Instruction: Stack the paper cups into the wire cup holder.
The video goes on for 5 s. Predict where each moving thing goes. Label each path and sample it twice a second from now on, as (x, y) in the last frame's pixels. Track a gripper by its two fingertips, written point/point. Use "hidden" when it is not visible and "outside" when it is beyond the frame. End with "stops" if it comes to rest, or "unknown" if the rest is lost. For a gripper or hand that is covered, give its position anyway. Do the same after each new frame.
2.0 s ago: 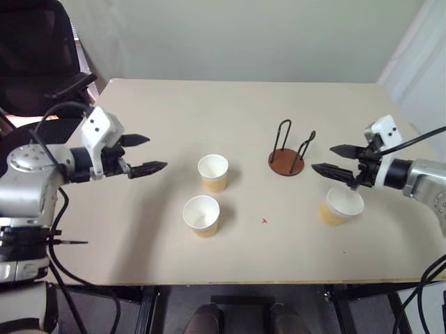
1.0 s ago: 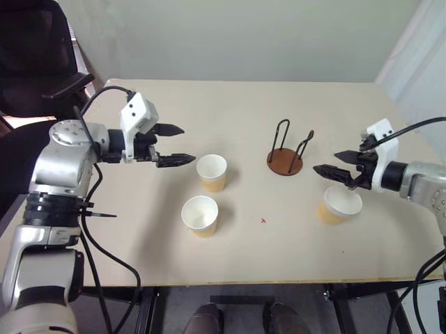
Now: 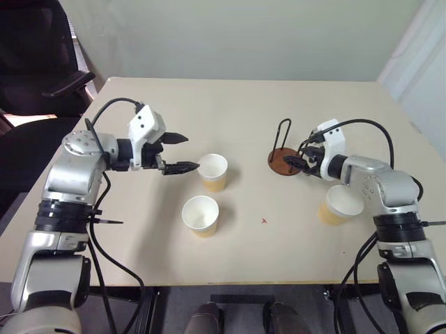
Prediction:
wire cup holder with wooden base: (289, 150) (291, 148) (272, 181) (265, 212) (267, 212) stops
paper cup: (201, 216) (201, 216) (201, 216) (201, 216) (201, 216) (201, 216) (200, 215) (199, 213) (214, 177) (259, 163) (278, 183)
left gripper: (200, 165)/(189, 140) (200, 166)/(189, 141) (199, 199)/(201, 166) (202, 208)/(208, 175) (198, 210)/(205, 176) (182, 222)/(194, 185) (177, 238)/(197, 204) (191, 231)/(196, 219) (211, 193)/(206, 180) (253, 178)/(247, 160) (270, 197)/(268, 182)
right gripper: (283, 159)/(302, 150) (298, 149)/(302, 148) (287, 178)/(288, 175) (278, 210)/(279, 205) (288, 232)/(291, 202) (308, 221)/(313, 185) (306, 207)/(312, 171) (307, 207)/(311, 167) (328, 205)/(327, 162) (333, 212)/(333, 169) (333, 219)/(335, 174)

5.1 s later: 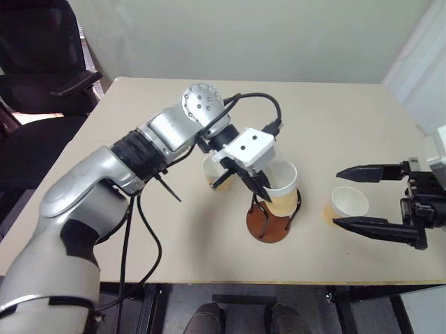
paper cup: (280, 188) (272, 209) stops
paper cup: (346, 206) (346, 206) (346, 206) (341, 202) (319, 184) (297, 166) (279, 189) (270, 205) stops
left gripper: (272, 202)/(271, 189) (270, 196)/(292, 167) (244, 175)/(254, 143) (232, 177)/(238, 146) (222, 179)/(227, 148) (212, 181)/(217, 151) (210, 178)/(215, 149) (206, 176)/(211, 147) (198, 180)/(208, 154) (207, 191)/(217, 170) (213, 189)/(213, 183)
right gripper: (332, 221)/(336, 175) (336, 221)/(344, 182) (343, 224)/(351, 194) (337, 222)/(338, 206) (319, 204)/(322, 190) (301, 186)/(306, 173) (288, 196)/(285, 177) (286, 193)/(278, 167) (304, 165)/(306, 137) (308, 164)/(314, 136) (311, 164)/(318, 136)

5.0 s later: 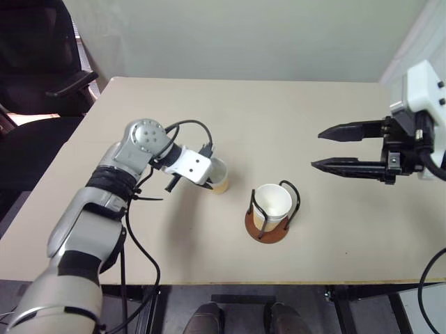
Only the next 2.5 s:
paper cup: (215, 175) (234, 163) (272, 154) (275, 175) (275, 194) (275, 202)
left gripper: (213, 189)/(213, 183) (229, 180)/(228, 171) (265, 173)/(265, 161) (271, 173)/(280, 150) (273, 166)/(295, 130) (261, 145)/(278, 102)
right gripper: (311, 164)/(318, 136) (330, 185)/(335, 153) (357, 201)/(363, 152) (353, 209)/(360, 161) (345, 209)/(355, 163) (332, 206)/(344, 164)

